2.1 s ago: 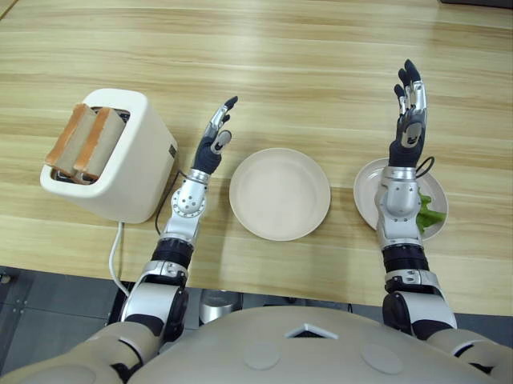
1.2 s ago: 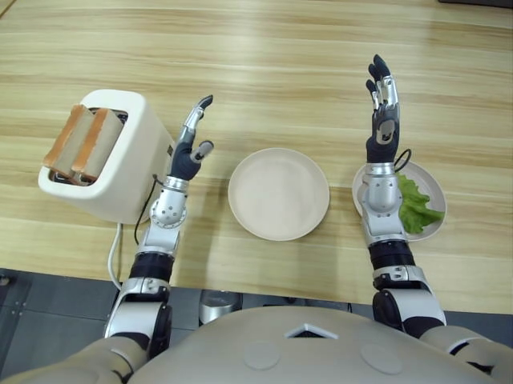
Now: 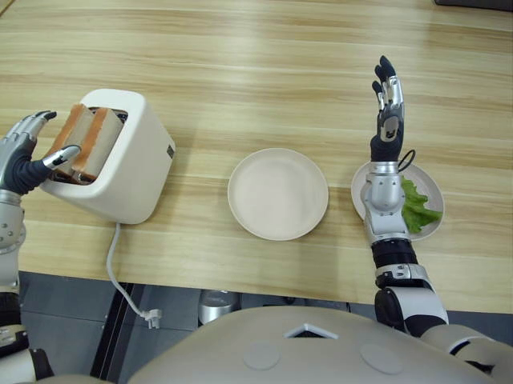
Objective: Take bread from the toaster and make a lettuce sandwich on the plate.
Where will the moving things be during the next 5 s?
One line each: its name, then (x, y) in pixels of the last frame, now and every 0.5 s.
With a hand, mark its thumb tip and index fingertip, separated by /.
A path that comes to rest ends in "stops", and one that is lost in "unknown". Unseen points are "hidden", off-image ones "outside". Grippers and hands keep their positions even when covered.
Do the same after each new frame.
white bread slice: (72, 144) (72, 144) (78, 147) (77, 142) (76, 98) (122, 75) (216, 136) (274, 182) (278, 199) (282, 198) (283, 194)
green lettuce leaf: (410, 205) (410, 205) (410, 205) (410, 205) (410, 205) (410, 205) (410, 205) (410, 205) (412, 203) (410, 197) (391, 186)
glossy grey-beige dish: (399, 199) (399, 199) (399, 199) (399, 199) (399, 199) (400, 199) (401, 200) (402, 200) (406, 200) (411, 200) (406, 198)
left robot hand: (79, 149)/(55, 114) (77, 150)/(53, 116) (80, 148)/(65, 127) (74, 140)/(66, 124) (63, 78)/(50, 65) (101, 42)/(88, 35) (209, 107)/(206, 100) (276, 157)/(280, 151) (280, 174)/(285, 167) (274, 168)/(282, 156) (262, 152)/(273, 135)
right robot hand: (392, 120)/(383, 56) (397, 119)/(389, 55) (400, 121)/(394, 58) (402, 121)/(396, 58) (406, 117)/(400, 52) (409, 130)/(406, 67) (403, 173)/(406, 123) (397, 206)/(403, 162) (401, 212)/(401, 179) (408, 201)/(404, 188) (396, 189)/(391, 176)

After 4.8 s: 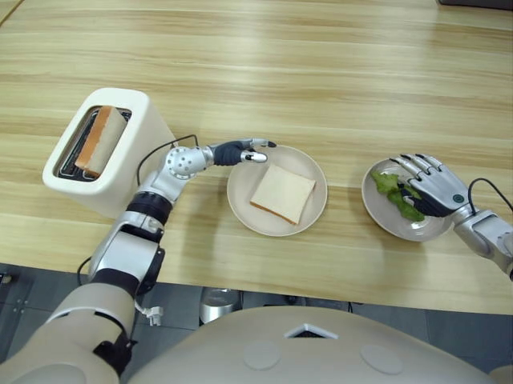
white bread slice: (103, 142) (103, 142) (103, 142) (103, 142) hidden hidden hidden (106, 139) (145, 120) (183, 100) (264, 153)
green lettuce leaf: (400, 194) (377, 174) (310, 164) (281, 194) (278, 190) stops
left robot hand: (266, 158)/(276, 145) (256, 142)/(268, 120) (236, 129)/(246, 98) (196, 105)/(202, 67) (173, 115)/(170, 77) (152, 129)/(139, 92) (132, 144)/(106, 110) (123, 146)/(93, 119) (147, 111)/(128, 89) (171, 76)/(162, 59) (257, 128)/(252, 118)
right robot hand: (403, 198)/(399, 186) (385, 177)/(379, 161) (322, 169)/(316, 154) (285, 194)/(278, 187) (277, 206)/(261, 175) (281, 203)/(264, 157) (294, 192)/(281, 137) (303, 185)/(291, 126) (309, 180)/(301, 121) (316, 175)/(311, 117) (333, 171)/(331, 113)

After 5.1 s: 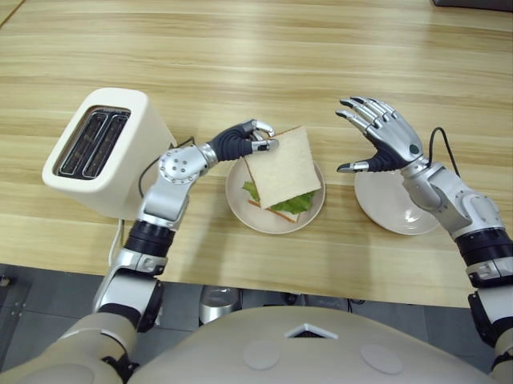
white bread slice: (281, 194) (281, 194) (281, 194) (281, 194) (283, 194) (286, 194) (287, 195) (288, 196) (288, 198) (288, 201) (289, 204)
white bread slice: (282, 167) (287, 175) (283, 179) (284, 188) (285, 193) (288, 189) (288, 188) (288, 189) (289, 194) (290, 202) (292, 210)
green lettuce leaf: (281, 189) (281, 189) (281, 189) (282, 189) (284, 190) (286, 191) (285, 191) (285, 193) (286, 195) stops
matte beige plate: (276, 189) (276, 189) (276, 189) (277, 189) (279, 189) (281, 190) (281, 190) (282, 191) (283, 194) (285, 199) (287, 203)
glossy grey-beige dish: (401, 194) (401, 194) (401, 194) (402, 195) (405, 197) (408, 200) (410, 202) stops
left robot hand: (277, 143)/(273, 134) (282, 154)/(278, 145) (281, 157)/(278, 148) (288, 164)/(288, 156) (291, 169)/(292, 161) (295, 165)/(293, 156) (292, 164)/(288, 156) (291, 166)/(288, 158) (283, 177)/(283, 169) (271, 195)/(274, 187) (258, 214)/(265, 205)
right robot hand: (337, 170)/(336, 113) (335, 171)/(334, 114) (335, 172)/(334, 116) (333, 174)/(331, 119) (330, 180)/(325, 125) (329, 189)/(320, 134) (327, 202)/(313, 149) (320, 231)/(298, 184) (319, 234)/(297, 197) (322, 219)/(307, 196) (325, 205)/(316, 194)

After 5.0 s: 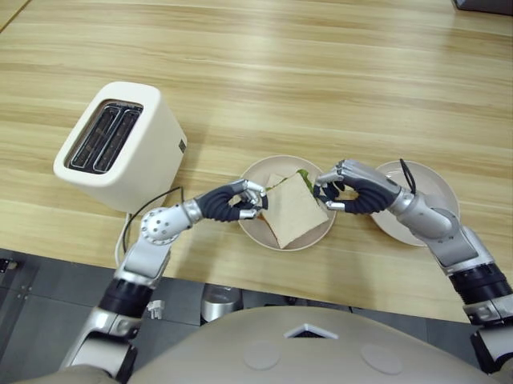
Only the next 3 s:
white bread slice: (289, 204) (282, 204) (282, 204) (279, 167) (275, 130) (280, 119) (279, 117)
white bread slice: (292, 210) (286, 210) (286, 210) (282, 169) (277, 128) (283, 117) (282, 116)
green lettuce leaf: (288, 198) (281, 198) (281, 198) (277, 160) (273, 123) (279, 113) (278, 112)
matte beige plate: (287, 203) (281, 204) (281, 204) (277, 166) (273, 127) (278, 117) (277, 116)
left robot hand: (258, 214)/(265, 205) (236, 251)/(246, 243) (246, 270)/(253, 266) (254, 221)/(259, 215) (261, 171)/(265, 164) (259, 151)/(264, 123) (240, 150)/(253, 116)
right robot hand: (325, 205)/(316, 194) (332, 278)/(319, 267) (323, 272)/(312, 263) (305, 220)/(297, 213) (287, 168)/(282, 163) (299, 153)/(292, 102) (323, 156)/(326, 66)

